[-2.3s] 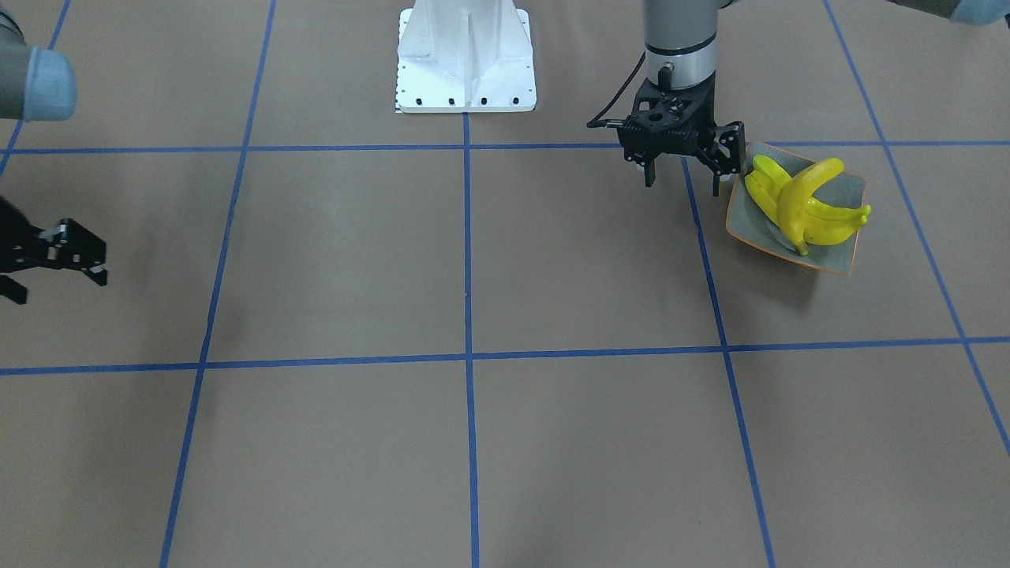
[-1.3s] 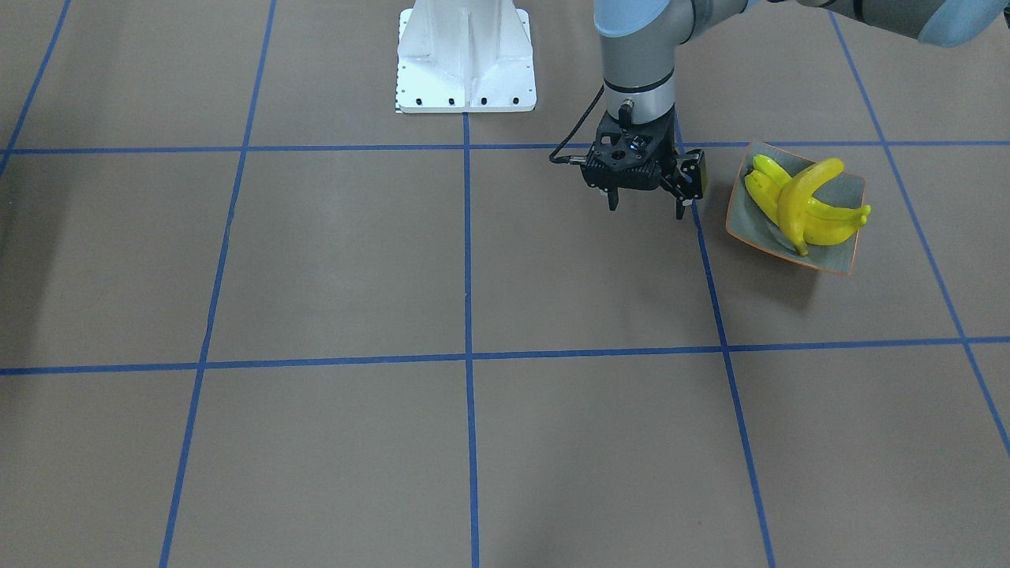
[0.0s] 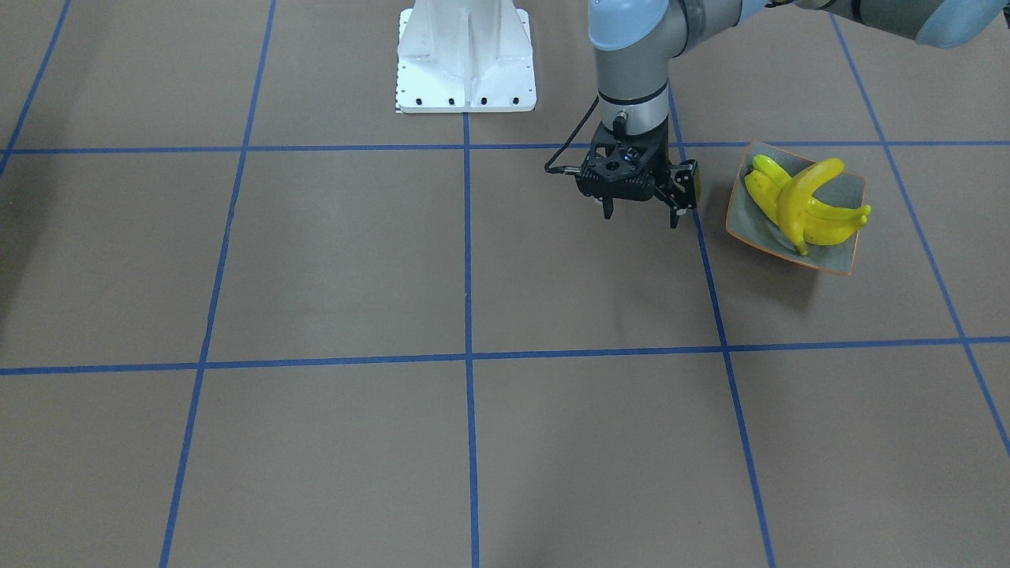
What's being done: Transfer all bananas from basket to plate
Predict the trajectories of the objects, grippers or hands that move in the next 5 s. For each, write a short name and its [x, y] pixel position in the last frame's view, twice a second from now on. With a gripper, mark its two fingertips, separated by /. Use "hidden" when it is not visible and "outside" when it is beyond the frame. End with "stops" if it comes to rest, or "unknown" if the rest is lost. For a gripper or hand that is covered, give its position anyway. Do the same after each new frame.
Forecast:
robot's left gripper: [671, 226]/[612, 217] [672, 226]/[612, 217] [673, 227]/[613, 218] [674, 228]/[614, 219] [674, 228]/[614, 219] [673, 227]/[613, 219] [672, 227]/[612, 218] [672, 227]/[612, 218] [671, 227]/[612, 218] [668, 232]/[609, 223] [646, 238]/[586, 227]

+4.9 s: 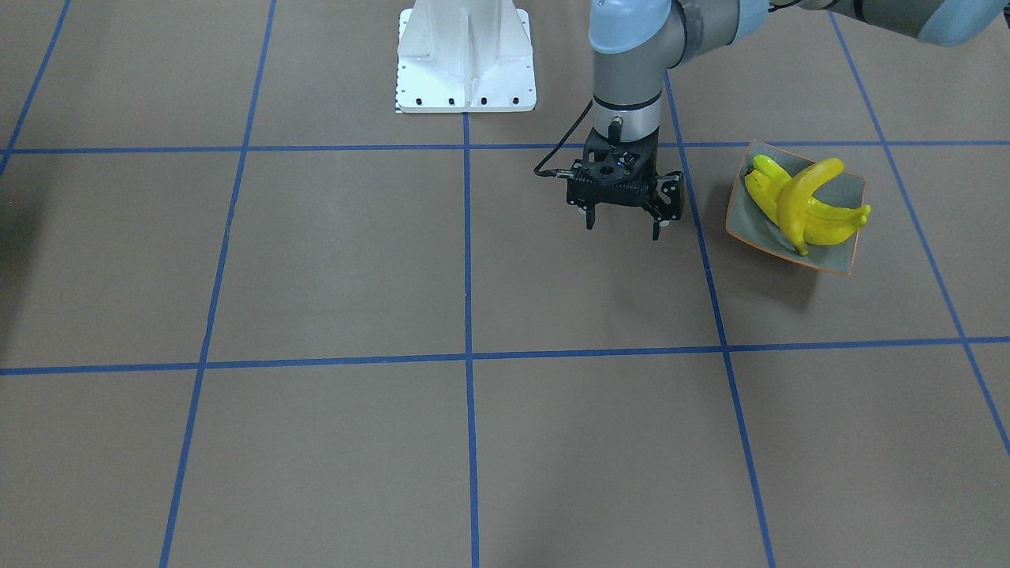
yellow banana: hidden hidden [30, 235] [72, 206] [115, 177] [157, 151] [185, 145] [220, 139] [241, 132] [249, 126] [252, 123]
robot's left gripper: [653, 238]/[593, 227] [616, 235]/[556, 221] [575, 230]/[516, 212] [538, 209]/[480, 185] [500, 178]/[446, 146] [443, 130]/[396, 91] [390, 99]/[341, 56] [368, 86]/[318, 41] [359, 87]/[311, 42] [330, 92]/[283, 47] [313, 102]/[266, 58]
robot's right gripper: outside outside outside [102, 212]/[107, 234] [137, 187]/[150, 207] [131, 177]/[151, 197] [162, 174]/[182, 193] [208, 171]/[225, 188] [237, 164]/[251, 181] [239, 156]/[254, 173] [237, 152]/[253, 170]

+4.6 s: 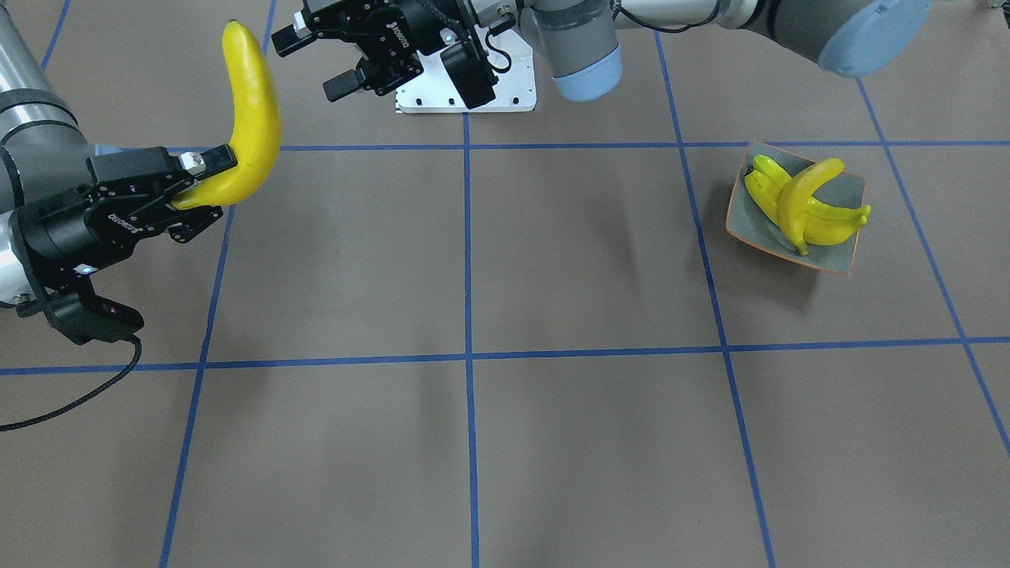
yellow banana: [251, 125] [252, 123] [253, 121] [254, 121] [254, 124] [255, 129] [262, 138] [284, 158] [329, 181] [439, 213] [549, 245]
robot's left gripper: [323, 94]/[276, 49] [310, 104]/[264, 61] [295, 109]/[247, 67] [274, 113]/[221, 73] [261, 120]/[214, 86] [249, 121]/[224, 105] [250, 122]/[226, 106] [256, 127]/[232, 112] [318, 179]/[294, 166] [414, 208]/[389, 196] [543, 233]/[520, 223]
robot's right gripper: [238, 154]/[254, 172] [237, 152]/[253, 170] [241, 150]/[256, 168] [241, 150]/[257, 168] [240, 151]/[256, 169] [238, 159]/[254, 176] [205, 156]/[247, 195] [158, 163]/[207, 204] [58, 215]/[92, 261] outside outside

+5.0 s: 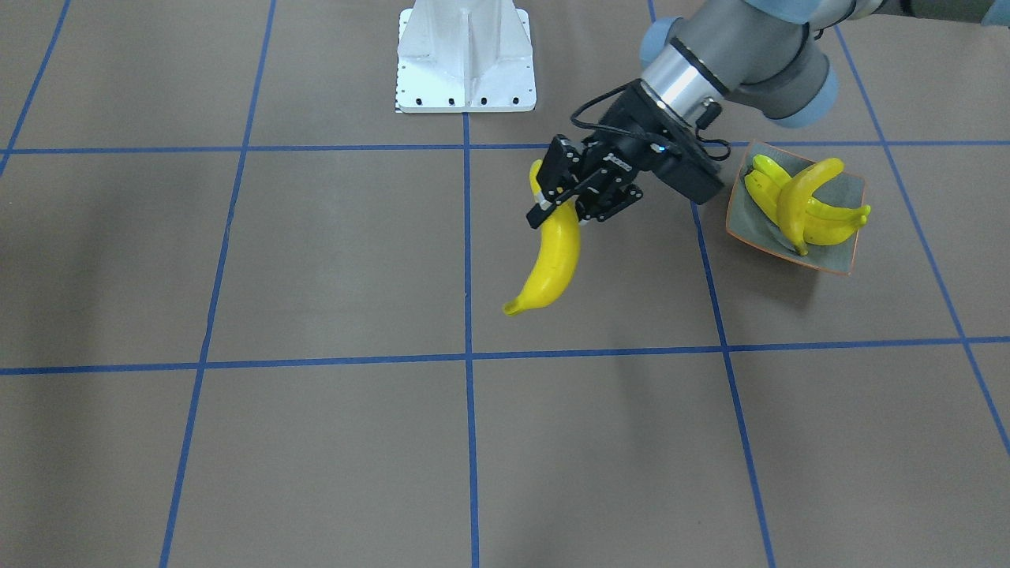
yellow banana: [554, 246] [662, 240] [770, 234] [839, 225] [853, 213] [863, 202] [853, 199] [843, 195] [837, 196] stops
robot's left gripper: [550, 235]/[527, 225] [711, 248]/[690, 240] [809, 241]/[784, 231] [853, 223]/[827, 212] [879, 207]/[852, 197] [878, 192]/[853, 183] [864, 184]/[840, 175] [847, 182]/[824, 174] [848, 186]/[826, 178] stops

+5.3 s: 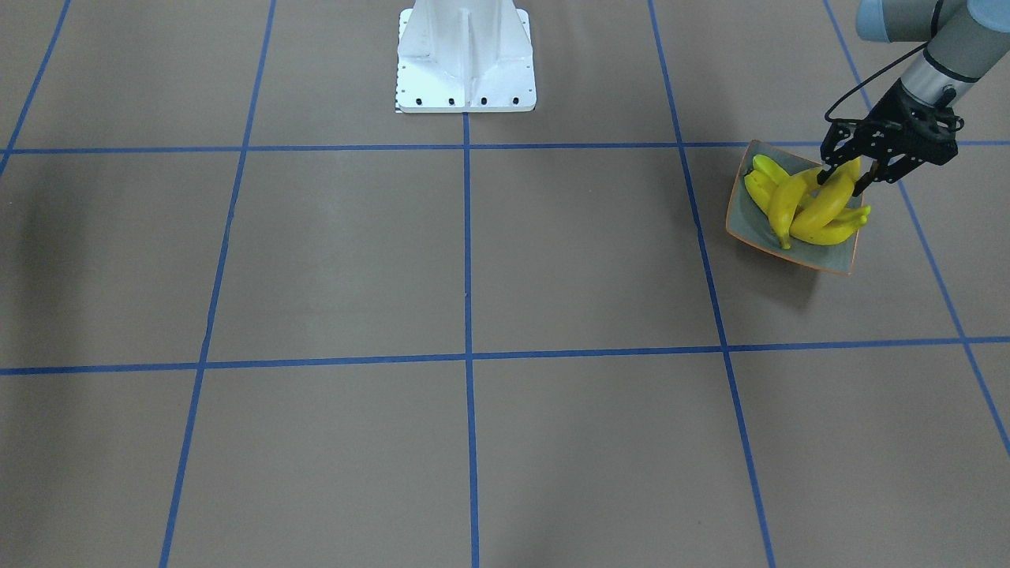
robot's left gripper: [847, 194]/[821, 185] [863, 196]/[813, 178] [860, 197]/[809, 178] [856, 185]/[805, 165] [889, 174]/[832, 156] [1004, 187]/[929, 170] outside outside outside outside outside

